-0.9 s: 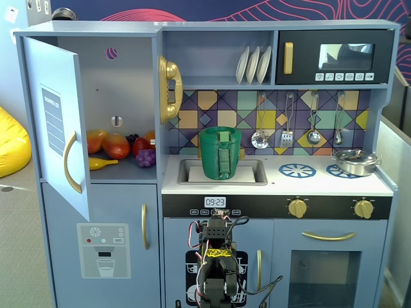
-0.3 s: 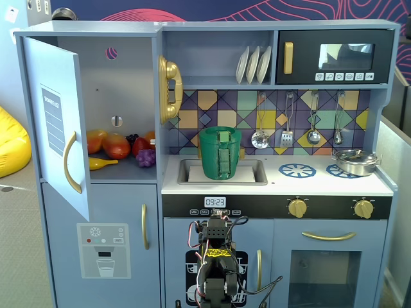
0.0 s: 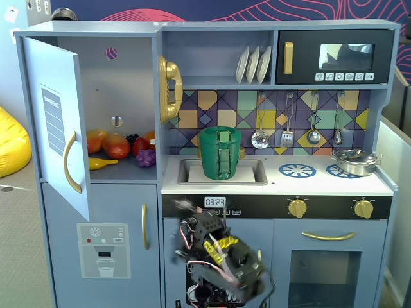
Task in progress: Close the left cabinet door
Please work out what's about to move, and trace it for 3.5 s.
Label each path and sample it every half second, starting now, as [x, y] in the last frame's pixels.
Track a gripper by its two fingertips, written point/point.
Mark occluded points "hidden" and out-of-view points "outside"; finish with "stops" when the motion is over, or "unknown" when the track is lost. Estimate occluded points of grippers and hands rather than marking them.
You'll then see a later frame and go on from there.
blue cabinet door with shopping list: [58, 124] [58, 124] [58, 124] [66, 123] [79, 116] [92, 108] stops
black robot gripper: [175, 258]/[177, 245] [83, 254]/[86, 245] [35, 238]/[37, 228] [44, 221]/[47, 211] [92, 218]/[95, 208] [149, 219]/[151, 207] [215, 246]/[215, 238] [218, 244]/[218, 237]

